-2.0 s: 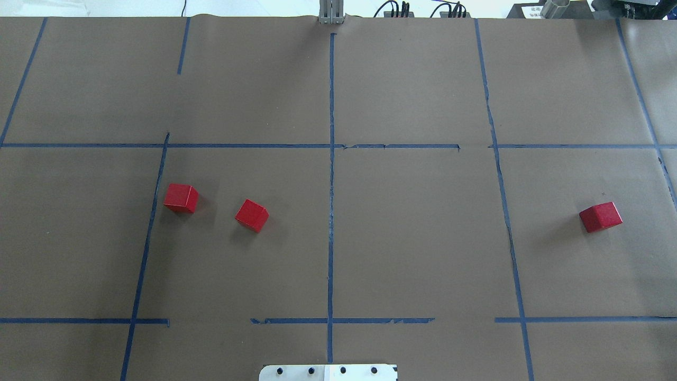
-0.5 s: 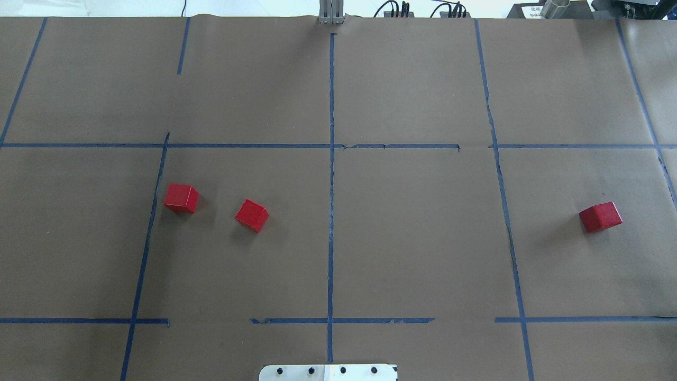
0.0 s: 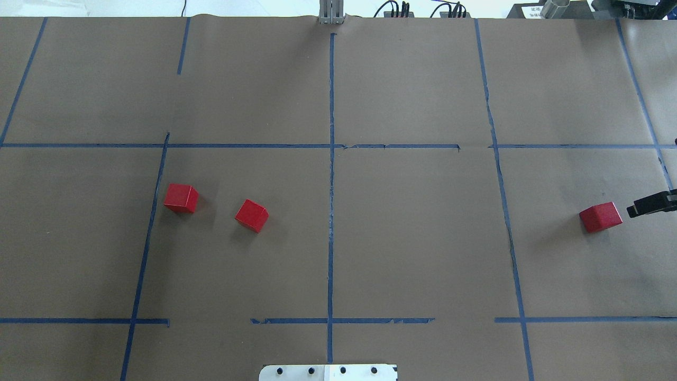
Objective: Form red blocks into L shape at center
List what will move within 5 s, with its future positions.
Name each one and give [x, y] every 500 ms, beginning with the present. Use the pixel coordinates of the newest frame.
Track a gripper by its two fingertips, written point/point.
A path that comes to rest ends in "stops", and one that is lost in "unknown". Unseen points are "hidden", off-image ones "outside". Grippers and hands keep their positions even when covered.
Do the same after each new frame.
red block: [600, 217] [600, 217] [600, 217] [599, 215] [598, 213] [522, 214] [439, 216] [355, 218] [336, 224] stops
robot's right gripper: [636, 212]/[674, 205] [603, 209]/[639, 202] [591, 215]/[627, 207] [590, 225]/[623, 217] [589, 223]/[610, 217] [523, 202]/[545, 199] [403, 203]/[427, 202] [335, 221]/[359, 222] [325, 231]/[348, 232] stops

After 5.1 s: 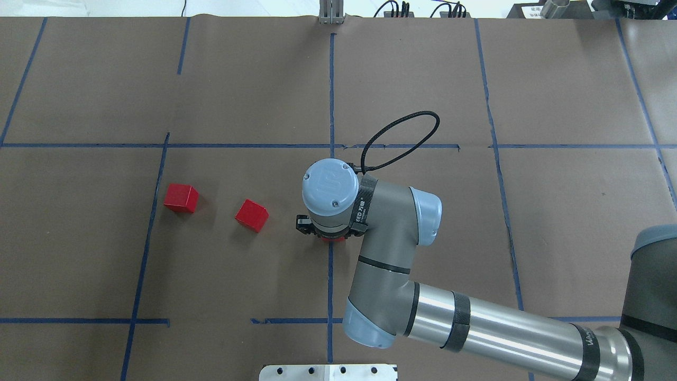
robot's left gripper: outside outside outside outside outside outside outside [20, 117]/[45, 139] [138, 129]/[167, 151] [213, 177]/[247, 196] [228, 195]/[264, 209]
robot's right gripper: [323, 234]/[346, 234] [320, 234]/[343, 234] [311, 233]/[349, 233] [313, 207]/[355, 207] [372, 142]/[415, 140] [504, 107]/[544, 96] [671, 139]/outside outside outside stops

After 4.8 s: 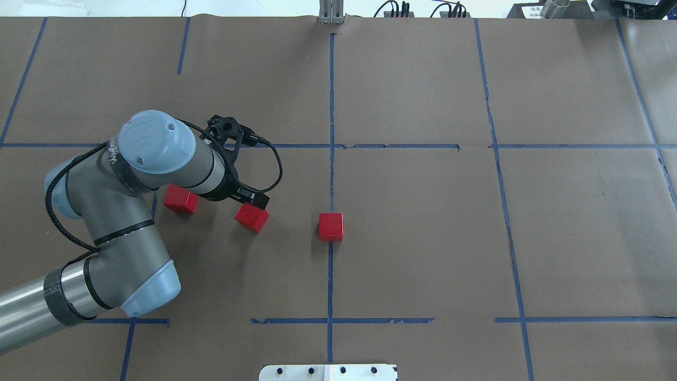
red block: [252, 215] [252, 215] [252, 215] [253, 216] [254, 211] [267, 197] [294, 183] [315, 185] [327, 196] stops
robot's left gripper: [225, 188]/[260, 204] [231, 201]/[266, 216] [238, 202]/[273, 216] [241, 208]/[273, 221] [247, 210]/[267, 218] [252, 192]/[275, 197] [290, 178]/[313, 179] [310, 184]/[333, 184] [319, 197]/[341, 197] stops

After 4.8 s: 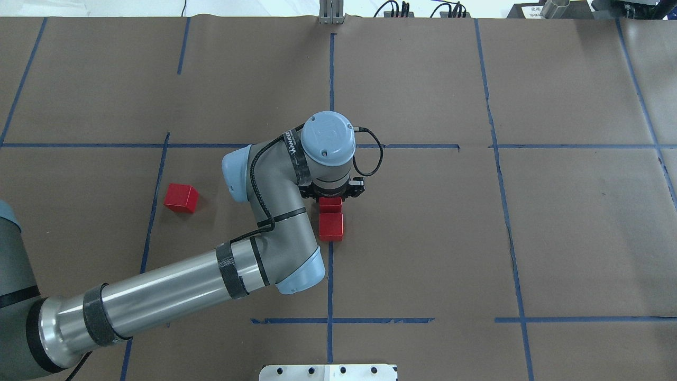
robot's left gripper: [320, 198]/[343, 198] [320, 199]/[342, 198] [320, 199]/[342, 198] [320, 200]/[342, 198] [321, 201]/[343, 199] [321, 202]/[343, 201] [320, 203]/[342, 201] [319, 203]/[344, 202] [321, 204]/[345, 203] [310, 195]/[350, 194] [251, 178]/[292, 184]

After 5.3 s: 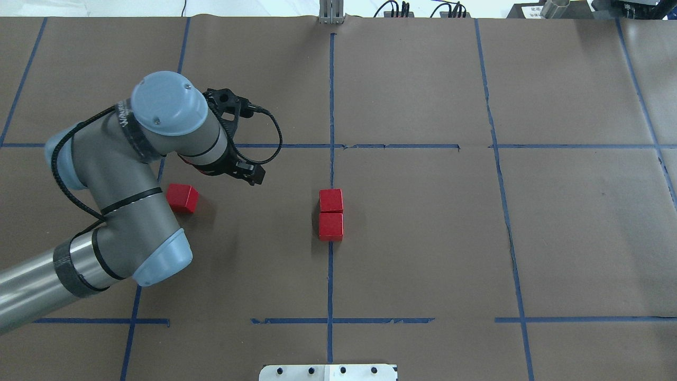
red block: [181, 198] [181, 198] [181, 198] [181, 198] [181, 198] [181, 198] [185, 200] [203, 190] [238, 176] [278, 190] [305, 198]
robot's left gripper: [214, 170]/[253, 182] [177, 174]/[216, 182] [163, 183]/[203, 190] [161, 187]/[201, 194] [162, 191]/[201, 197] [166, 192]/[203, 198] [177, 201]/[201, 204] [195, 194]/[218, 193] [234, 183]/[252, 167] [276, 202]/[284, 180] [304, 212]/[309, 190]

